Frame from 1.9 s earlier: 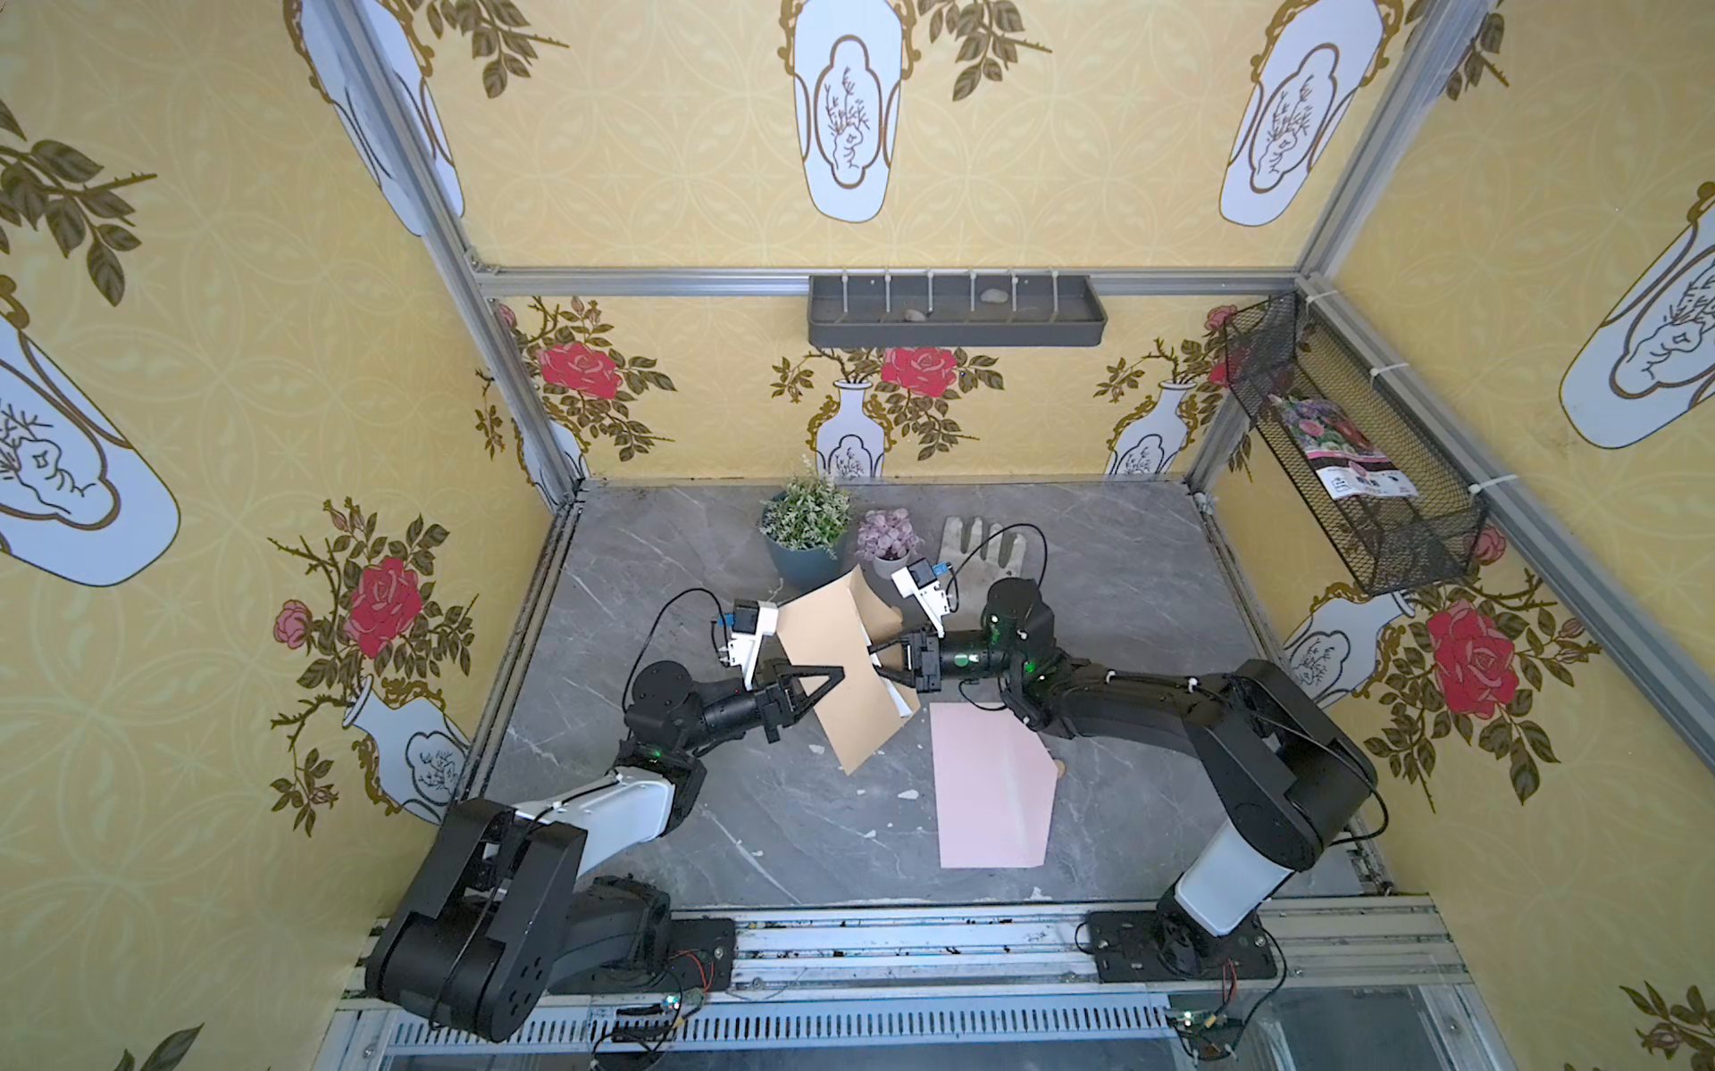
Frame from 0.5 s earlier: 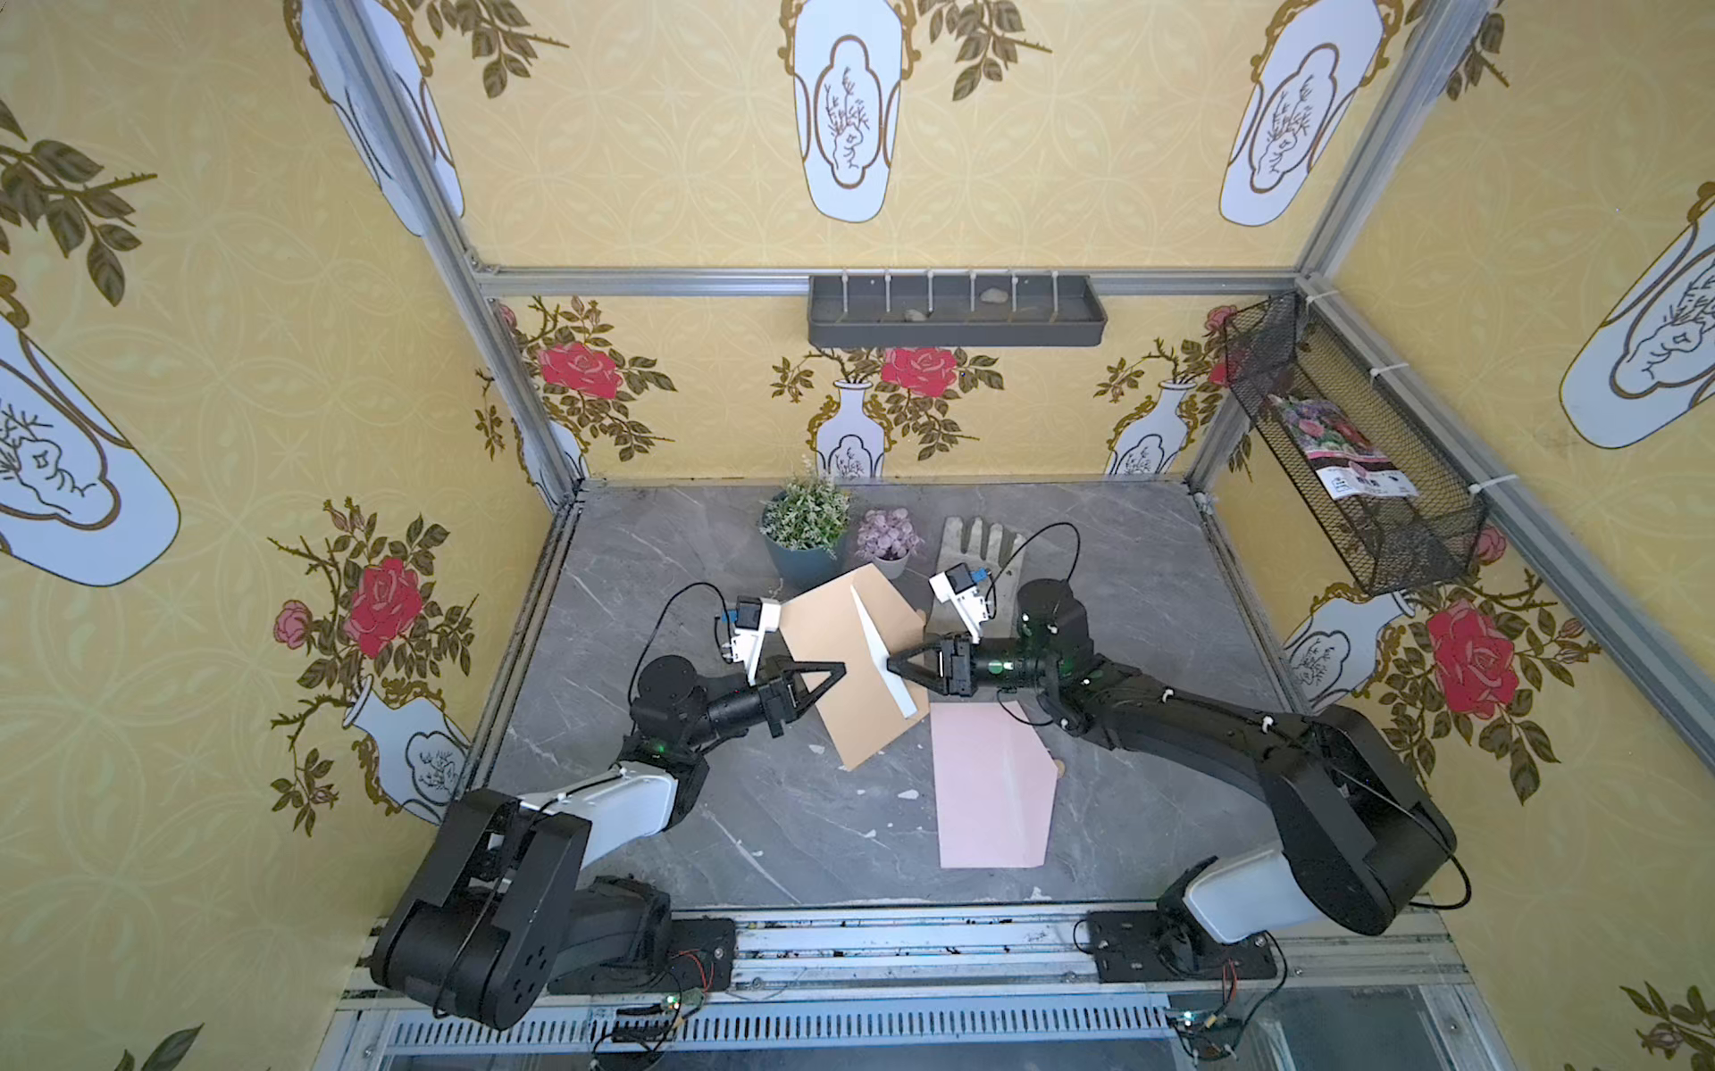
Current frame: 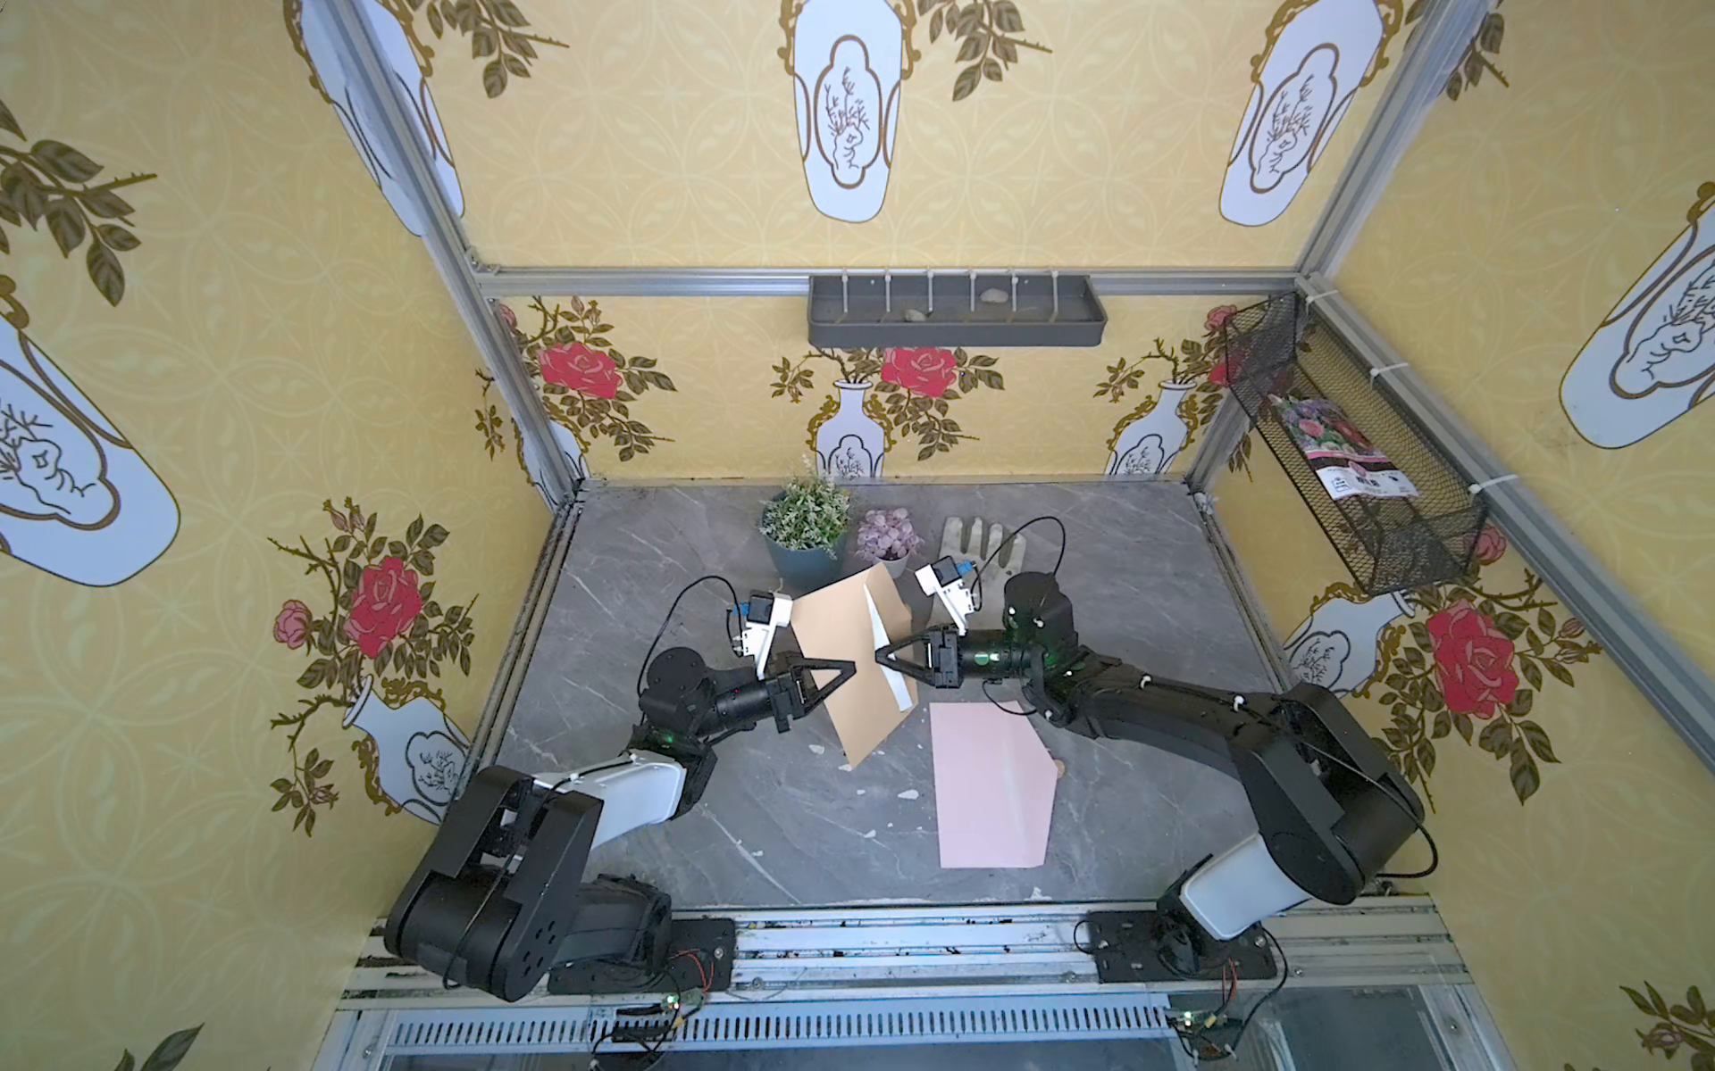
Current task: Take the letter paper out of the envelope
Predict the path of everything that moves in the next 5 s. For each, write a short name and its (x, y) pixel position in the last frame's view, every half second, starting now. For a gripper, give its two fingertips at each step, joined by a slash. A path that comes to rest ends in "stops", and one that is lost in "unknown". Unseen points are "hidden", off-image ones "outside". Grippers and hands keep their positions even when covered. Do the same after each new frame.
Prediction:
tan envelope: (855, 661) (863, 663) (872, 665) (878, 667) (878, 670) (891, 672) (911, 669) (924, 670) (935, 672) (946, 675) (919, 680)
folded letter paper: (855, 664) (864, 666) (874, 668) (881, 669) (881, 670) (891, 674) (908, 672) (924, 672) (941, 672) (951, 675) (927, 680)
robot's right gripper: (876, 655)/(879, 654) (882, 656)/(883, 654) (892, 654)/(892, 654) (869, 654)/(870, 651) (864, 654)/(864, 653) (878, 657)/(879, 657) (899, 651)/(899, 651) (919, 650)/(920, 649) (947, 649)/(947, 649) (953, 654)/(954, 654) (929, 656)/(929, 655)

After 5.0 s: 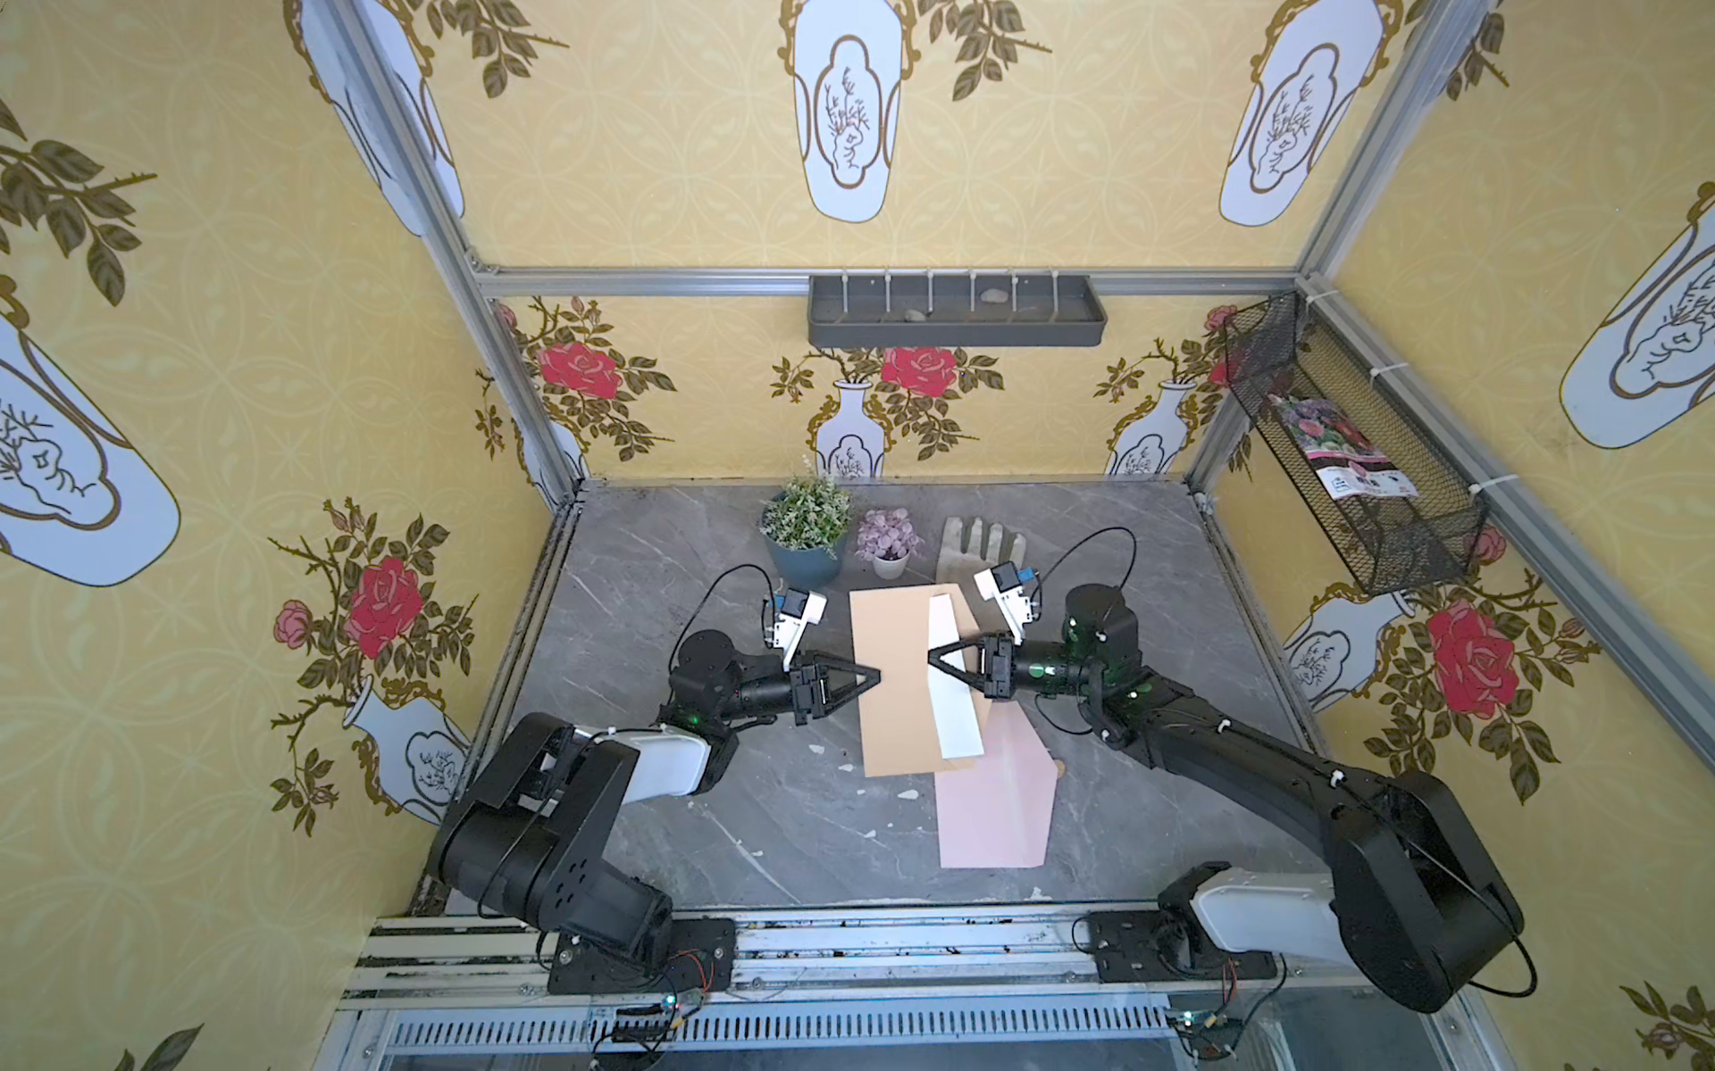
tan envelope: (919, 680) (903, 670) (873, 660) (790, 658) (739, 675) (709, 687) (705, 694) stops
folded letter paper: (927, 680) (950, 677) (968, 677) (972, 685) (961, 687) (946, 694) (937, 696) (933, 696) (925, 688) (911, 668) (898, 648)
robot's left gripper: (878, 675)/(879, 678) (878, 676)/(878, 676) (842, 656)/(842, 657) (760, 666)/(760, 665) (709, 695)/(710, 694) (675, 700)/(680, 693) (671, 724)/(678, 712) (651, 728)/(677, 687) (699, 679)/(722, 665) (806, 661)/(825, 673) (839, 671)/(852, 690)
robot's right gripper: (929, 656)/(929, 655) (944, 653)/(945, 653) (975, 650)/(975, 650) (972, 660)/(973, 660) (958, 664)/(959, 664) (946, 670)/(946, 670) (936, 670)/(936, 670) (935, 672)/(936, 672) (920, 660)/(921, 660) (904, 640)/(904, 640) (900, 622)/(900, 622)

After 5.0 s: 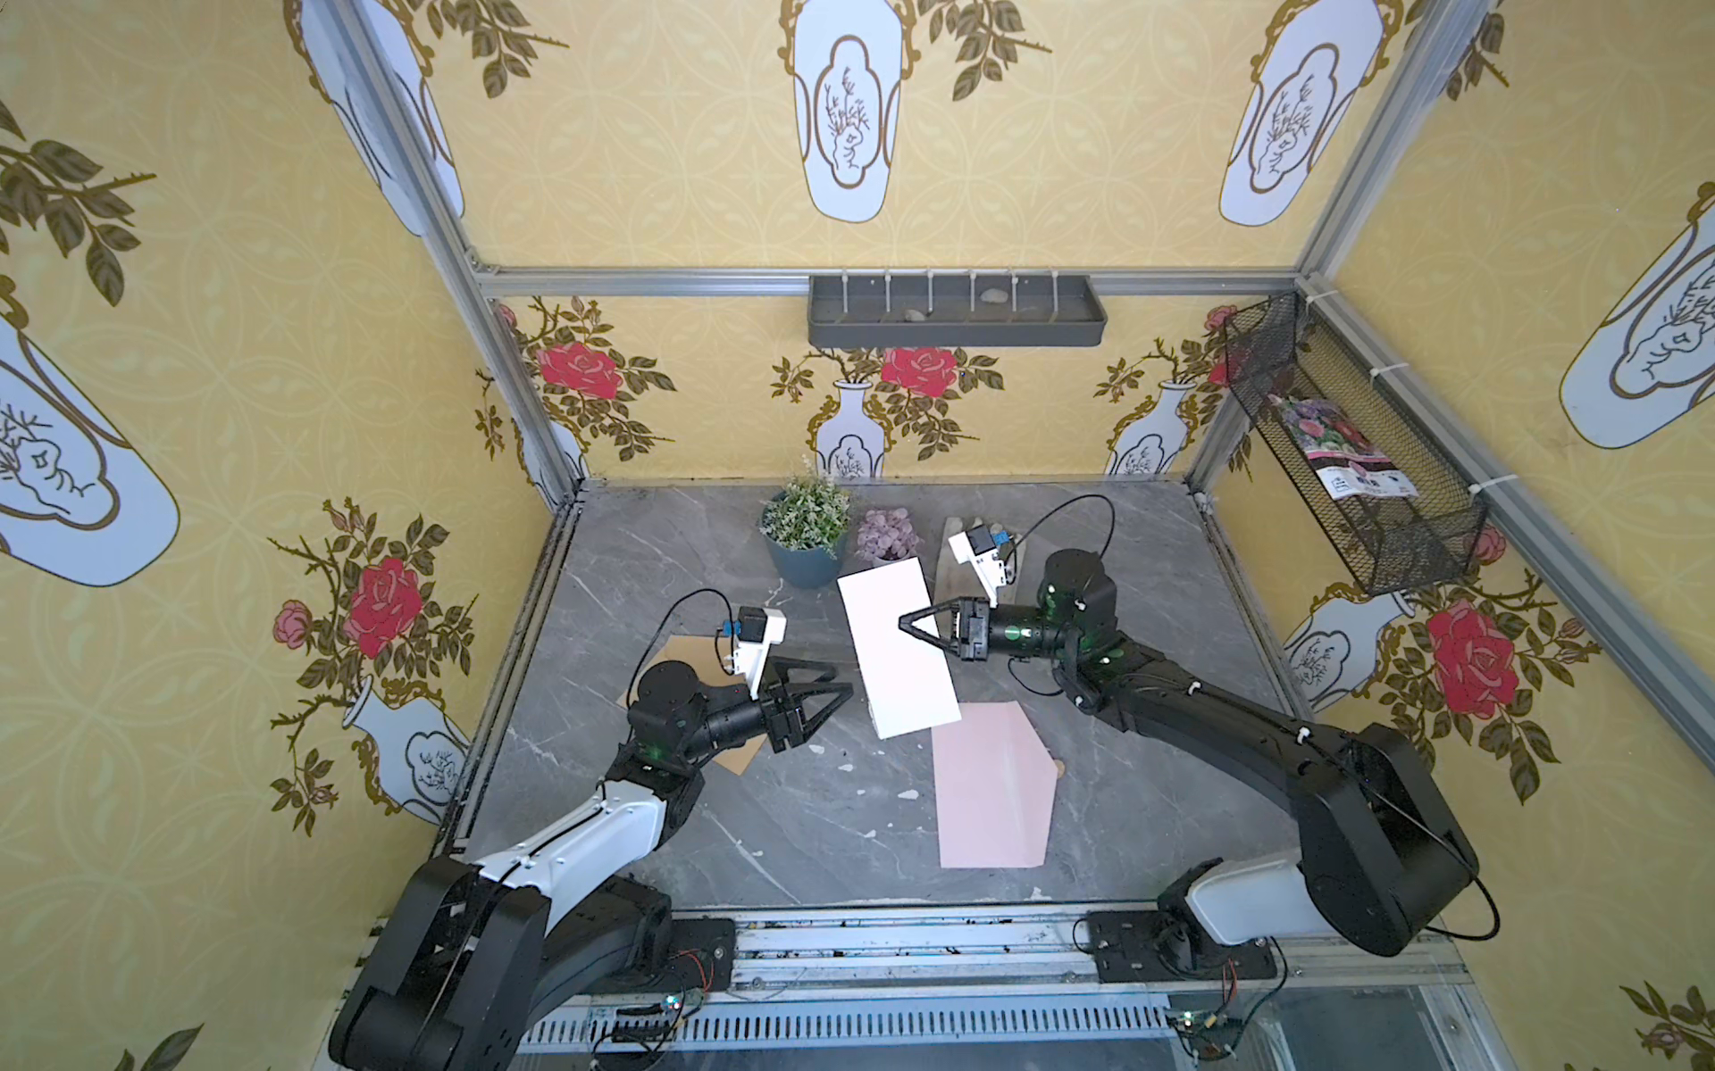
folded letter paper: (898, 648) (900, 643) (903, 643) (903, 643) (905, 643) (901, 650) (887, 664) (868, 682) (859, 672) stops
robot's right gripper: (900, 622)/(900, 622) (904, 615)/(904, 615) (906, 617)/(906, 617) (907, 617)/(907, 617) (908, 619)/(908, 619) (909, 621)/(909, 621) (882, 632)/(882, 632) (863, 655)/(864, 655) (881, 648)/(901, 644) (823, 687)/(874, 669) (834, 691)/(866, 679)

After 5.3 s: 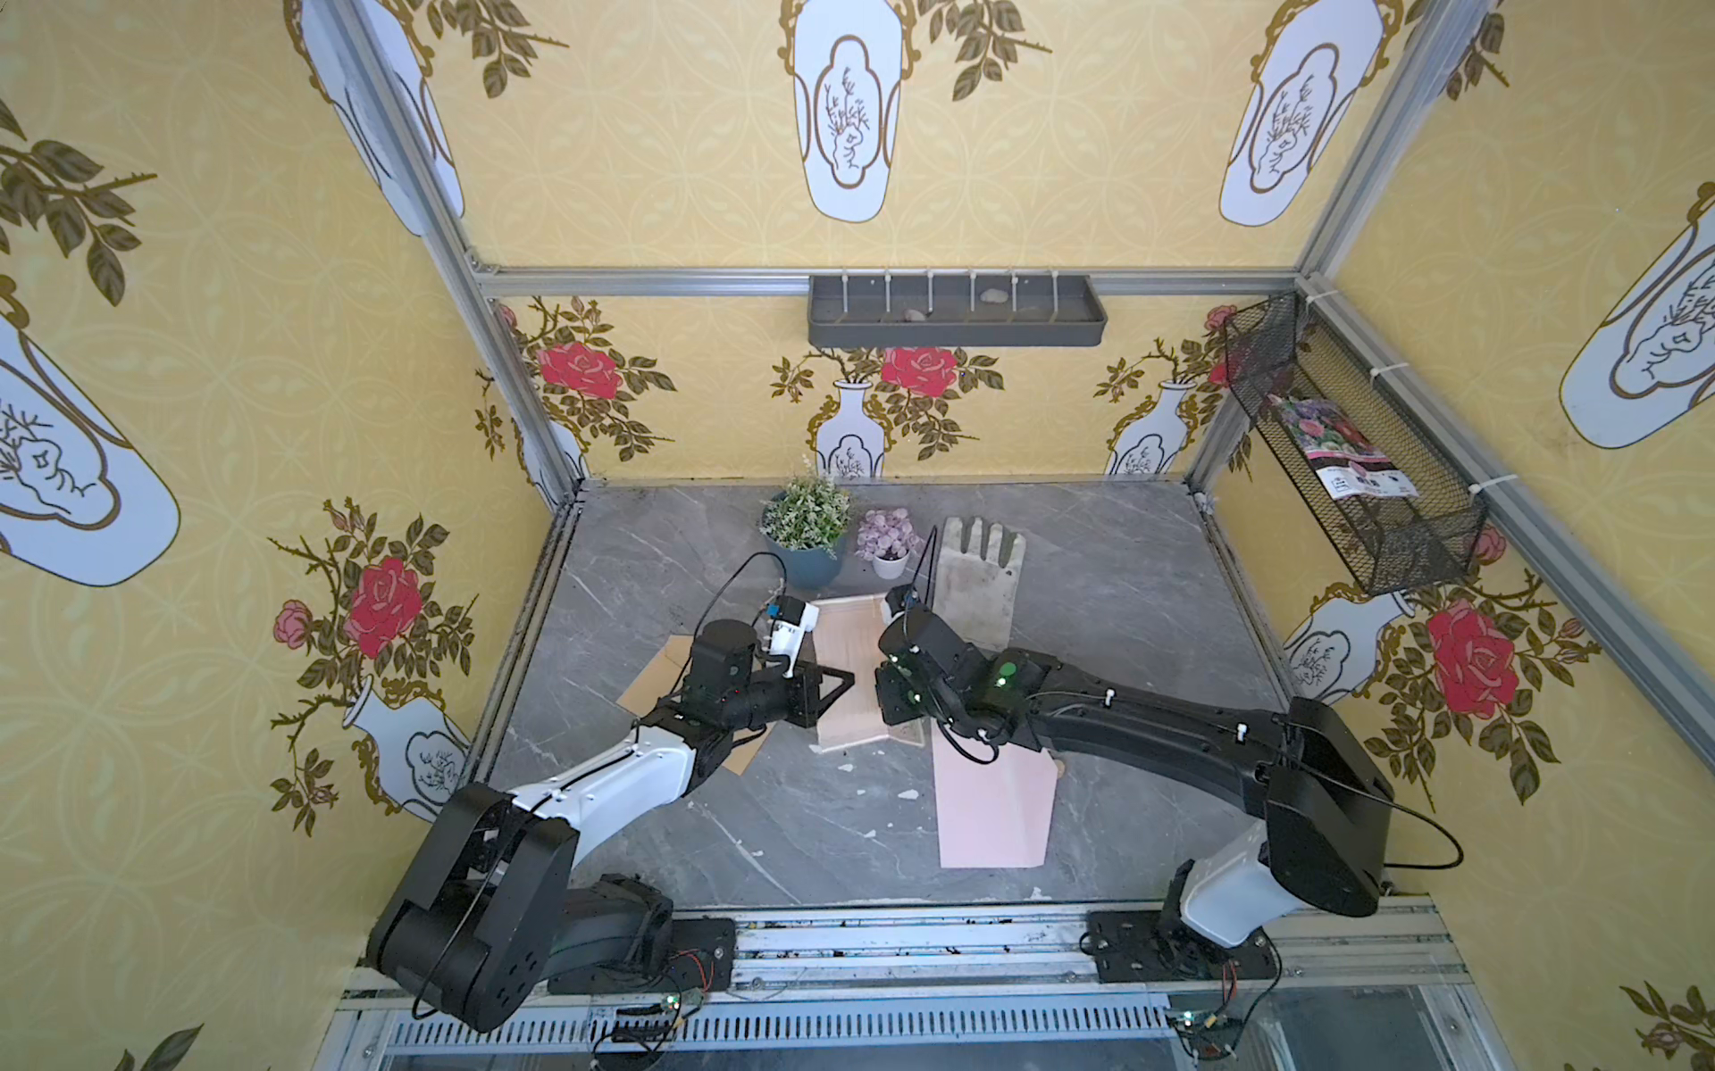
folded letter paper: (863, 672) (884, 680) (875, 693) (857, 702) (851, 708) (851, 714) (838, 717) (825, 720) (817, 718) (823, 720) (834, 722)
robot's right gripper: (878, 679)/(893, 675) (922, 675)/(925, 675) (920, 685)/(921, 685) (902, 690)/(903, 690) (879, 691)/(880, 691) (895, 708)/(899, 708) (898, 704)/(914, 702) (880, 700)/(880, 700) (867, 693)/(874, 690) (867, 692)/(875, 689) (877, 713)/(878, 712)

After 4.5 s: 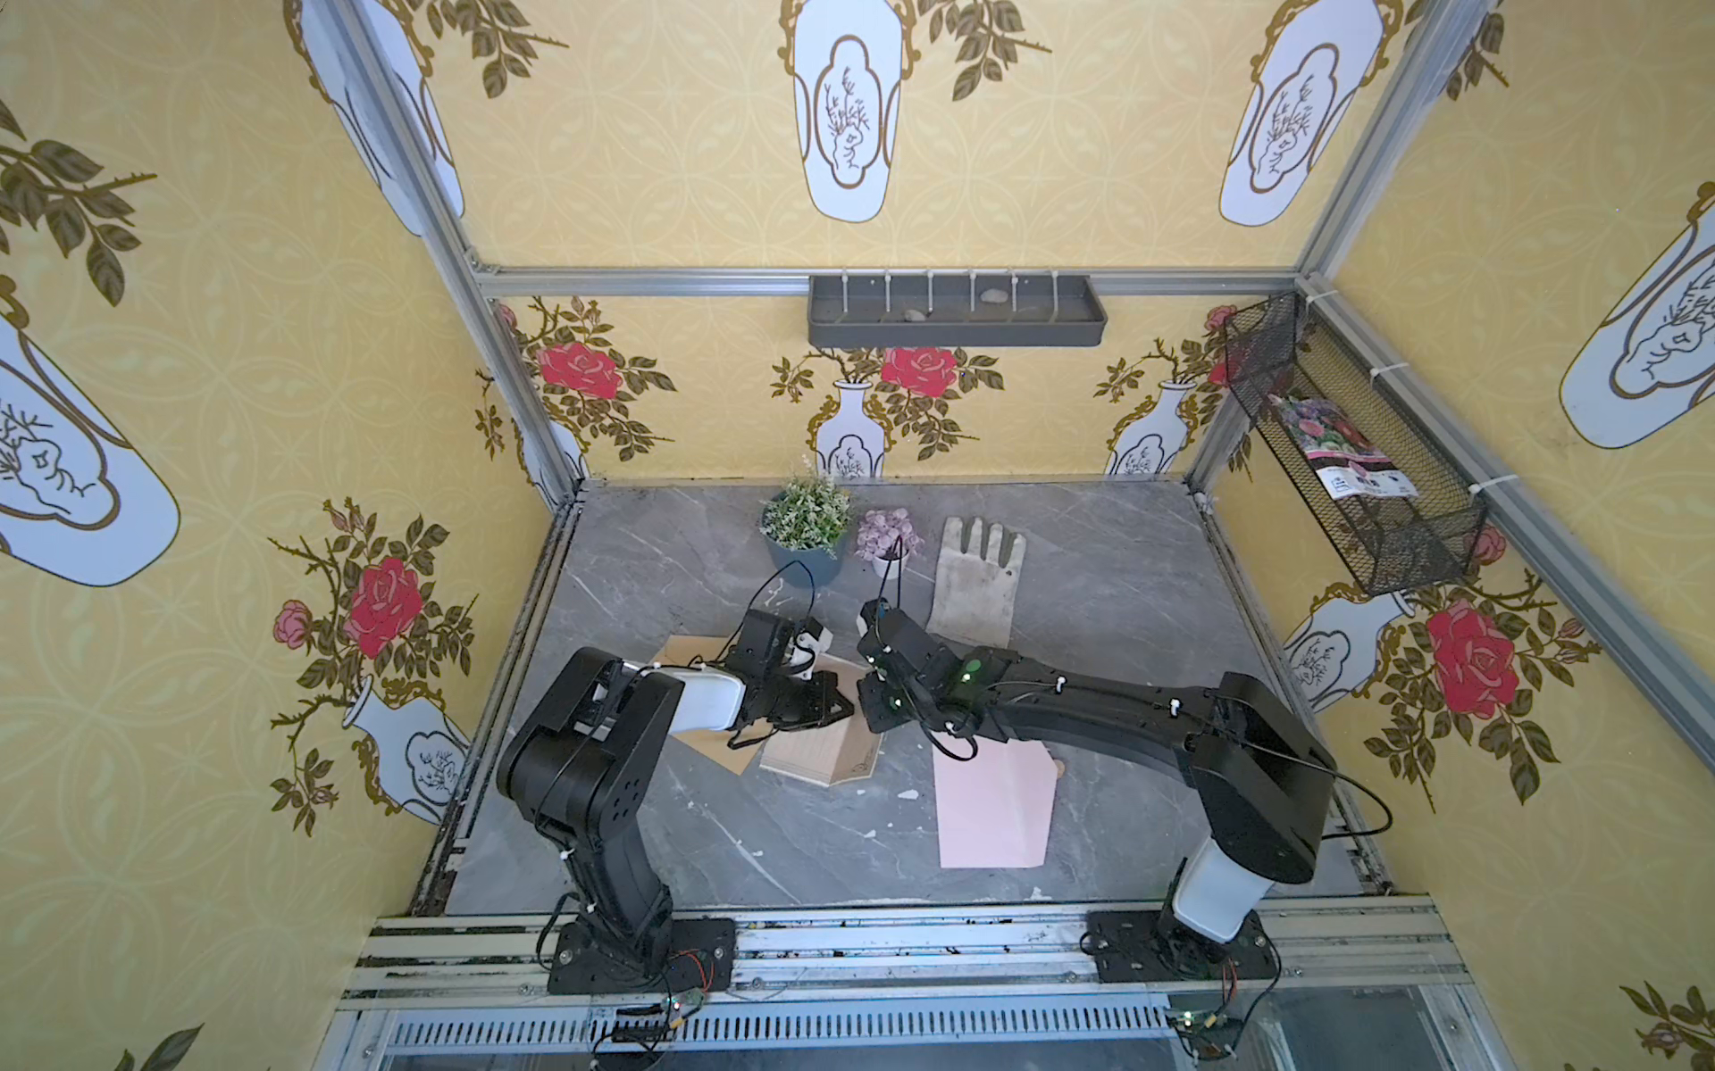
pink envelope: (991, 785) (991, 785) (991, 785) (991, 785) (991, 785) (991, 785) (991, 785) (991, 785) (985, 781) (979, 737) (960, 697)
robot's left gripper: (852, 710)/(853, 710) (854, 710)/(854, 710) (854, 710)/(854, 710) (853, 708)/(853, 708) (848, 701)/(849, 701) (845, 684)/(845, 684) (877, 641)/(878, 641) (864, 652)/(864, 652) (864, 655)/(865, 655) (870, 655)/(871, 655) (885, 646)/(896, 651)
robot's right gripper: (867, 692)/(875, 689) (877, 713)/(878, 712) (885, 727)/(886, 727) (893, 720)/(894, 720) (911, 712)/(936, 708) (975, 788)/(1018, 787) (1027, 798)/(1071, 810) (1032, 780)/(1060, 795) (1012, 788)/(1026, 795) (1006, 739)/(1007, 739) (983, 691)/(984, 691)

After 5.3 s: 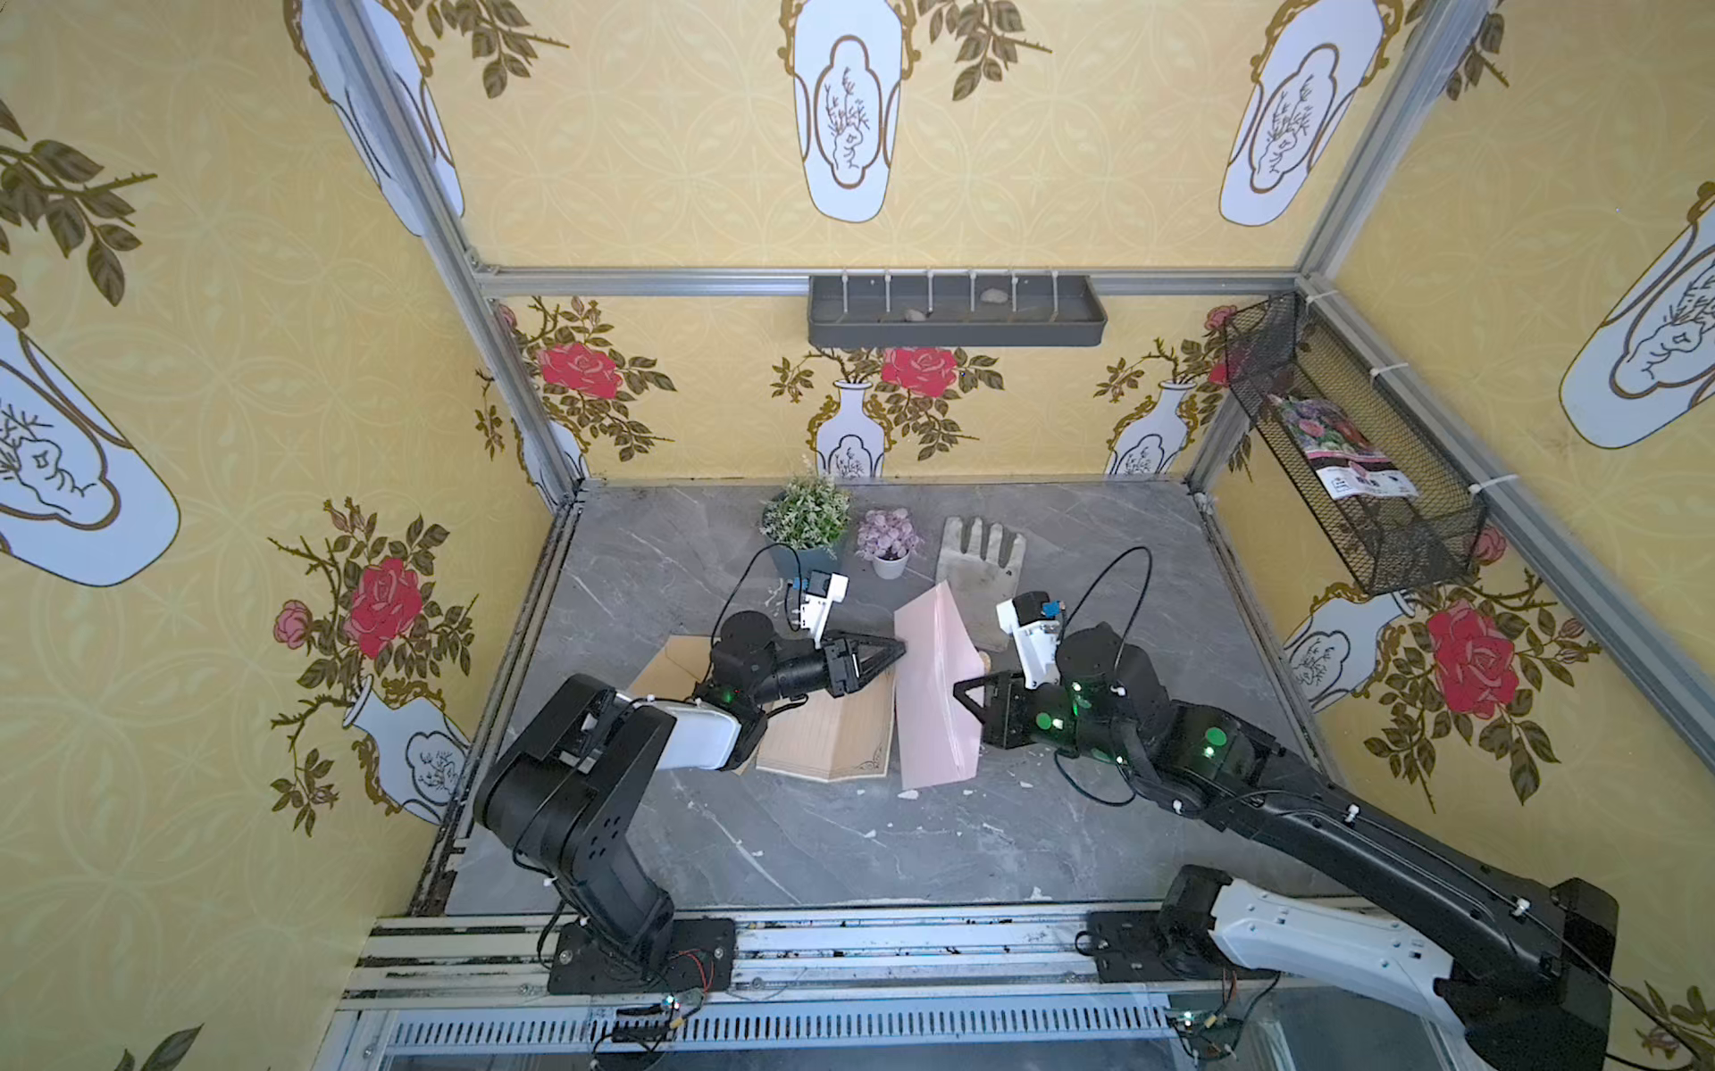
robot's right gripper: (955, 690)/(956, 690) (961, 684)/(962, 683) (962, 686)/(962, 686) (967, 690)/(968, 690) (977, 689)/(979, 689) (986, 695)/(1012, 694) (974, 687)/(996, 685) (990, 662)/(1000, 661) (992, 654)/(1001, 650) (990, 678)/(1002, 678) (984, 674)/(992, 674)

